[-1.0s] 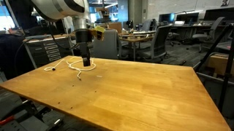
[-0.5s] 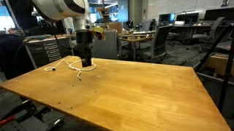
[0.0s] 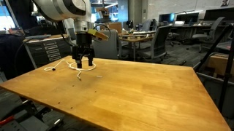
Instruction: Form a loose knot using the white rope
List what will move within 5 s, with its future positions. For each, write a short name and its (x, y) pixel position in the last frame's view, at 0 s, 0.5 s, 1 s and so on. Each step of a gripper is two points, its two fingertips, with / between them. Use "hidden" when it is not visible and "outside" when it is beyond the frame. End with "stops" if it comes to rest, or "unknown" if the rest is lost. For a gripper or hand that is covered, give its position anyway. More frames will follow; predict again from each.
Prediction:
gripper: (91, 66)/(81, 68) (90, 68)/(77, 69) (86, 70)/(72, 71) (69, 70)/(52, 66) (79, 68)/(64, 67) (84, 66)/(69, 68) (85, 68)/(72, 72) (85, 74)/(74, 78) (83, 75)/(79, 78) (77, 77)/(77, 78) (90, 74)/(90, 75)

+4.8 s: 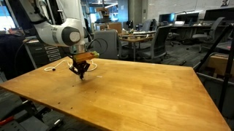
white rope: (75, 67) (83, 70) (98, 70) (114, 69) (116, 73) (116, 77) stops
gripper: (82, 78)/(81, 78) (109, 63)/(108, 63) (143, 28)/(142, 28) outside (127, 32)/(126, 34) (105, 65)/(96, 70) (106, 74)/(89, 79) (100, 78)/(81, 82) (92, 87)/(74, 86) (94, 87)/(78, 83) (95, 82)/(79, 79)

